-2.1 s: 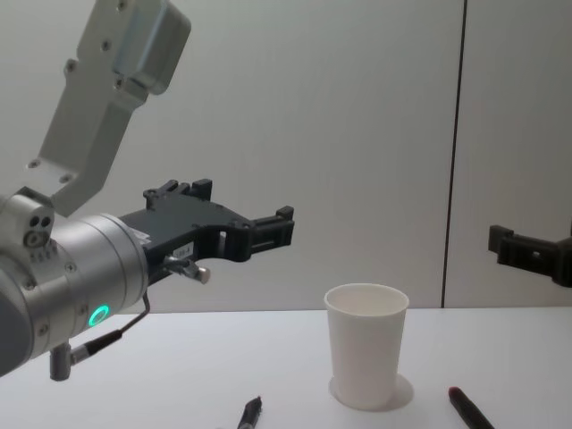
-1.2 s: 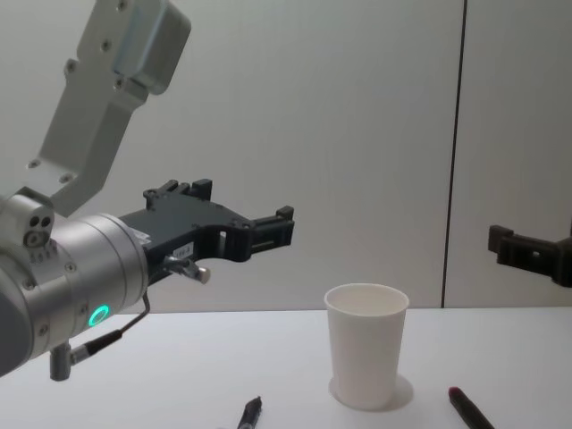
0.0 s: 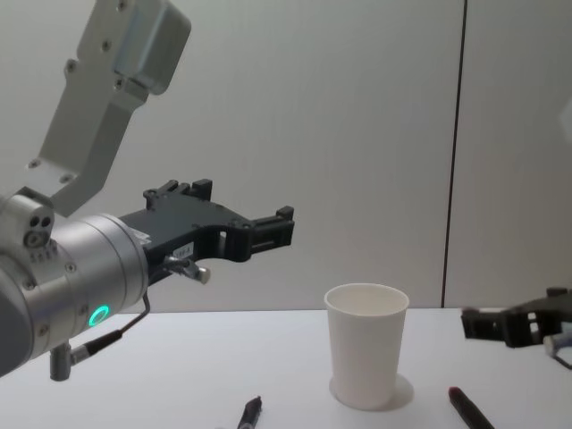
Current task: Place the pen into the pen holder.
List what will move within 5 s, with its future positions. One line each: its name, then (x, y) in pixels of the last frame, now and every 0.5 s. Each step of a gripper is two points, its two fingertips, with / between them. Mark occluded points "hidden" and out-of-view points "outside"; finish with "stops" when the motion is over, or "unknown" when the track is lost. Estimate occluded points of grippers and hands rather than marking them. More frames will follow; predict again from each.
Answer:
black marker with red ends: (483, 425) (483, 425) (483, 425) (483, 425) (483, 425) (483, 425) (483, 425) (483, 425) (481, 410) (480, 395) (474, 339)
right gripper: (467, 319)/(554, 296) (460, 345)/(540, 324) (451, 364)/(525, 341) (441, 380)/(511, 356) (432, 397)/(496, 370) (436, 398)/(482, 376) (439, 400)/(468, 383) (443, 401)/(454, 389) (440, 378)/(451, 368) (436, 355)/(448, 347) (432, 301)/(444, 294)

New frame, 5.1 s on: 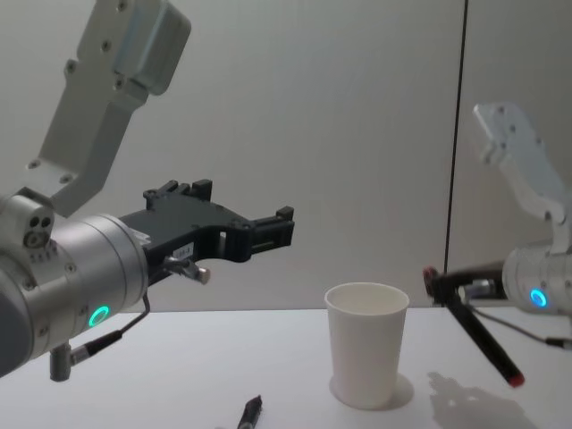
black marker with red ends: (473, 326) (459, 258) (434, 245) (409, 232) (384, 219) (381, 231) (378, 243) (371, 269) (363, 304) (357, 325) (357, 326)
right gripper: (432, 289)/(443, 282) (422, 218)/(436, 211) (402, 202)/(416, 196) (382, 186)/(396, 181) (362, 171)/(376, 165) (358, 180)/(373, 175) (355, 190)/(369, 185) (346, 198)/(373, 191) (335, 206)/(383, 194) (343, 212)/(405, 197) (382, 215)/(446, 201)

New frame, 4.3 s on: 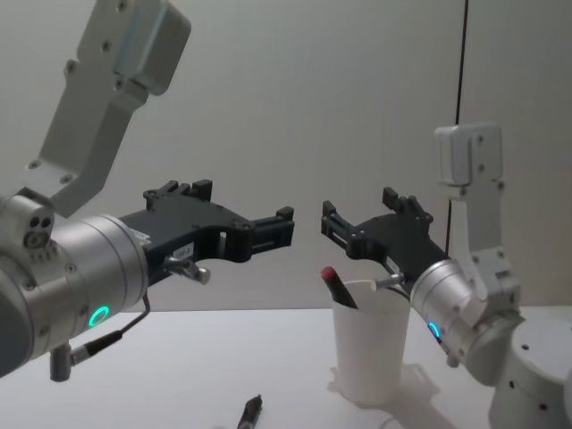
left gripper: (204, 186)/(286, 214) (204, 186)/(286, 214) (204, 186)/(286, 214) (204, 186)/(286, 214) (204, 186)/(286, 214) (204, 187)/(286, 214) (201, 204)/(282, 230) (187, 247)/(270, 268) (170, 311)/(253, 328) (166, 368)/(248, 383) (175, 402)/(256, 417)
right gripper: (328, 210)/(389, 196) (366, 214)/(429, 199) (405, 218)/(470, 203) (444, 227)/(506, 213) (483, 246)/(536, 233) (522, 265)/(566, 253) (534, 270)/(570, 258) stops

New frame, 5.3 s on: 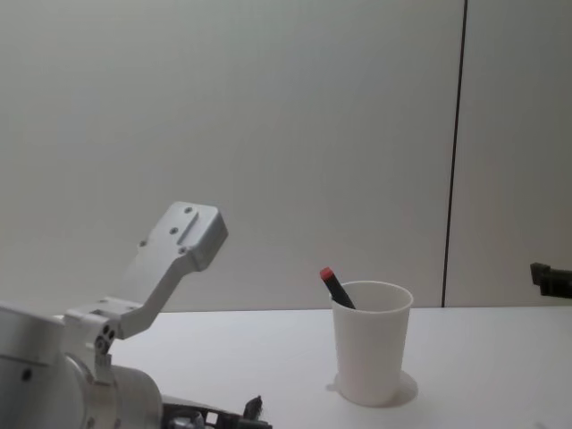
black and silver ballpoint pen: (246, 425) (246, 425) (246, 425) (246, 425) (253, 426) (259, 427) (234, 409) (226, 354) (236, 294) (293, 244) (357, 240)
left gripper: (183, 415)/(264, 427) (192, 423)/(269, 427) (198, 427)/(273, 427) (203, 427)/(274, 427) (215, 427)/(253, 427) (221, 427)/(235, 427) (212, 418)/(226, 421) (206, 367)/(221, 371) (212, 309)/(228, 313) (264, 261)/(280, 267) (326, 254)/(341, 261)

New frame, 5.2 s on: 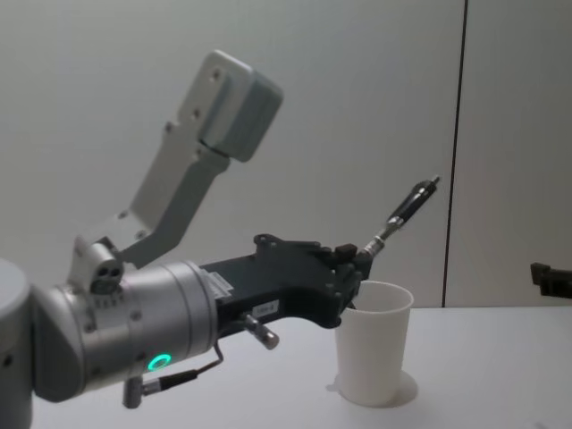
black and silver ballpoint pen: (382, 238) (391, 248) (399, 258) stops
left gripper: (350, 251)/(366, 259) (358, 261)/(374, 269) (366, 270)/(382, 280) stops
right gripper: (536, 272)/(570, 259) (536, 272)/(570, 259) (536, 272)/(570, 259) (532, 269)/(570, 260) (523, 265)/(566, 263) (509, 259)/(550, 269) (495, 254)/(535, 275) (473, 240)/(512, 273) (439, 215)/(480, 259) (425, 229)/(470, 276) (412, 226)/(456, 278)

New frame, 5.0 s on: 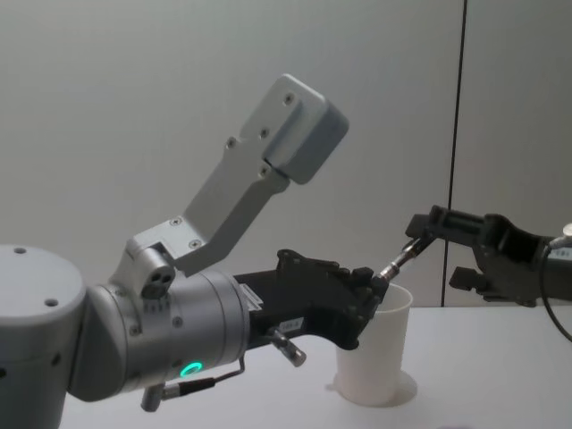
black and silver ballpoint pen: (398, 263) (398, 263) (398, 263) (398, 263) (405, 252) (411, 243) (412, 236) (415, 214) (406, 188) (391, 187) (387, 190)
left gripper: (366, 273)/(382, 283) (366, 273)/(382, 283) (366, 273)/(382, 283) (366, 273)/(382, 283) (363, 273)/(384, 287) (359, 270)/(390, 293) (350, 260)/(407, 305) (341, 256)/(413, 310) stops
right gripper: (412, 226)/(456, 278) (413, 223)/(445, 264) (413, 220)/(434, 251) (414, 216)/(423, 237) (427, 206)/(433, 221) (438, 196)/(442, 208) (437, 186)/(442, 197) (432, 162)/(441, 169) (415, 139)/(425, 139) (393, 142)/(404, 138) (387, 147)/(397, 141)

